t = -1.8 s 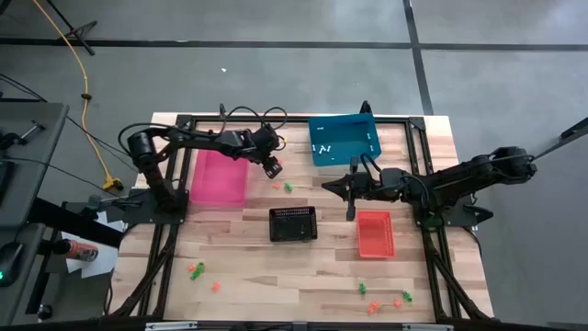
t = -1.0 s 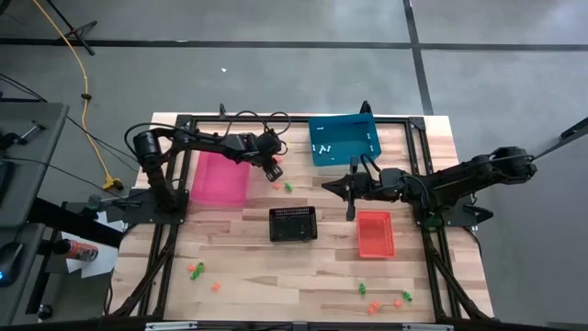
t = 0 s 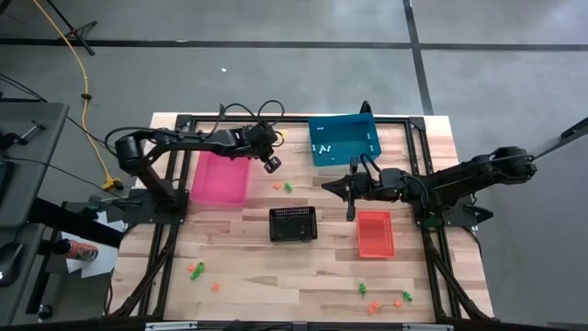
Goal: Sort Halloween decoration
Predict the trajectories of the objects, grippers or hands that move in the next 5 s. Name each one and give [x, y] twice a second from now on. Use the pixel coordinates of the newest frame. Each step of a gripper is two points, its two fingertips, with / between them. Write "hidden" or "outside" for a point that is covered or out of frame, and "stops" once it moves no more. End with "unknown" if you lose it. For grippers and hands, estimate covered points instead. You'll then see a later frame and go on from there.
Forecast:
small orange Halloween decoration: hidden hidden hidden hidden hidden [277, 156] [264, 177] [255, 169] hidden hidden hidden
robot's left gripper: [270, 148]/[271, 149] [269, 138]/[274, 146] [270, 145]/[273, 154] [265, 147]/[268, 154] [264, 146]/[264, 146] [271, 149]/[271, 149] [265, 183]/[265, 183] [259, 179]/[259, 179] [227, 156]/[227, 156] [223, 172]/[224, 173] [223, 164]/[229, 169]

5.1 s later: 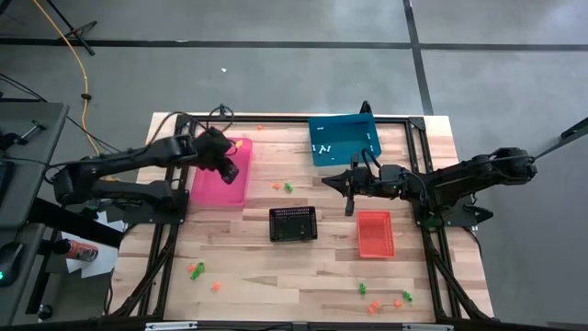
small orange Halloween decoration: [216, 287] [216, 287] [216, 287] [216, 287] hidden hidden hidden hidden hidden hidden [222, 261]
robot's left gripper: [229, 161]/[234, 167] [250, 173]/[252, 182] [252, 174]/[253, 184] [243, 252]/[240, 263] [216, 282]/[214, 292] [215, 280]/[214, 291] [215, 284]/[215, 285] [219, 280]/[219, 280] [244, 250]/[244, 250] [236, 253]/[236, 253] [221, 253]/[221, 265]

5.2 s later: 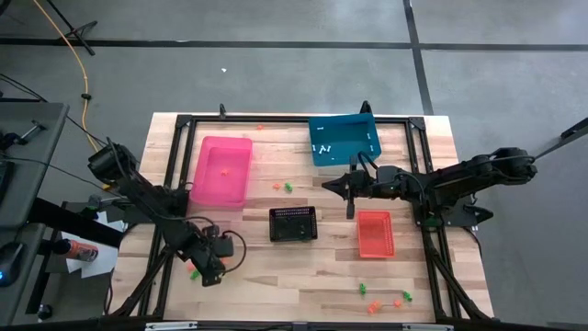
small orange Halloween decoration: [222, 261] hidden hidden hidden hidden [274, 179] [259, 171] [244, 163] hidden hidden hidden
robot's left gripper: [223, 255]/[223, 268] [225, 253]/[226, 263] [226, 251]/[226, 251] [252, 199]/[252, 199] [280, 183]/[280, 183] [279, 179]/[279, 179] [229, 154]/[229, 154] [223, 167]/[224, 169] [239, 165]/[244, 172] [264, 174]/[266, 184] [265, 173]/[267, 184]
robot's right gripper: [322, 185]/[322, 185] [322, 184]/[322, 184] [322, 184]/[322, 184] [322, 183]/[322, 183] [321, 187]/[321, 187] [321, 188]/[321, 188] [321, 187]/[321, 187] [321, 187]/[321, 187] [321, 185]/[321, 185] [322, 186]/[322, 186] [324, 215]/[324, 215]

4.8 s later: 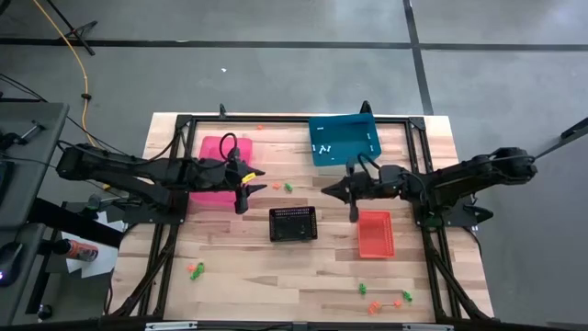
small orange Halloween decoration: [398, 303] hidden hidden hidden hidden hidden hidden hidden hidden [312, 220] [299, 197]
robot's left gripper: [265, 174]/[267, 184] [266, 174]/[269, 184] [272, 182]/[273, 193] [273, 181]/[274, 191] [273, 181]/[274, 191] [273, 182]/[274, 193] [273, 182]/[274, 193] [272, 182]/[273, 193] [265, 185]/[265, 196] [260, 191]/[260, 203] [260, 185]/[261, 196]
robot's right gripper: [321, 190]/[321, 190] [336, 253]/[336, 253] [374, 294]/[377, 285] [397, 317]/[403, 305] [399, 313]/[403, 300] [397, 310]/[399, 303] [397, 305]/[397, 305] [388, 292]/[388, 292] [349, 258]/[349, 258] [306, 217]/[306, 217] [296, 199]/[296, 199]

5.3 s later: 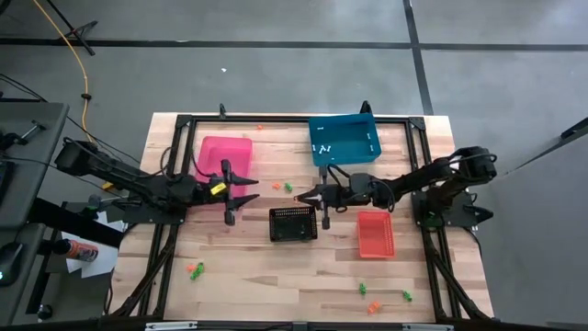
small orange Halloween decoration: [295, 198] [250, 189] [231, 181] hidden [232, 188] hidden hidden hidden hidden [232, 188] [232, 188]
robot's left gripper: [259, 184]/[260, 195] [245, 182]/[245, 194] [244, 191]/[243, 203] [242, 191]/[242, 204] [241, 199]/[239, 211] [250, 186]/[251, 198] [263, 176]/[265, 187] [247, 208]/[247, 218] [202, 264]/[203, 273] [188, 258]/[188, 268] [191, 257]/[191, 267]
robot's right gripper: [294, 197]/[294, 197] [251, 189]/[251, 189] [232, 180]/[232, 180] [233, 181]/[236, 171] [266, 191]/[266, 176] [296, 197]/[297, 180] stops

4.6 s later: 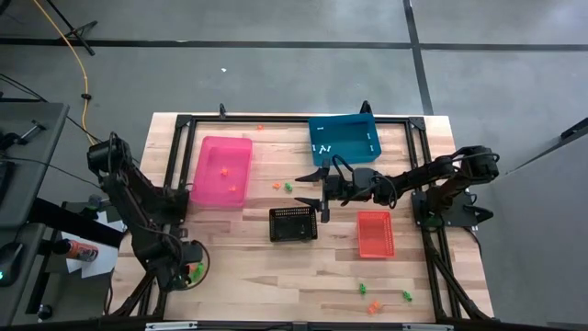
small orange Halloween decoration: [191, 268] [191, 268] [191, 268] hidden hidden [241, 242] [274, 202] [282, 185] [264, 171] [244, 158] [242, 153]
robot's left gripper: [188, 257]/[188, 267] [191, 257]/[191, 267] [190, 260]/[190, 266] [188, 262]/[188, 262] [191, 256]/[191, 256] [239, 242]/[239, 242] [279, 199]/[279, 199] [281, 185]/[281, 185] [270, 170]/[270, 170] [228, 153]/[228, 153] [227, 158]/[228, 158]

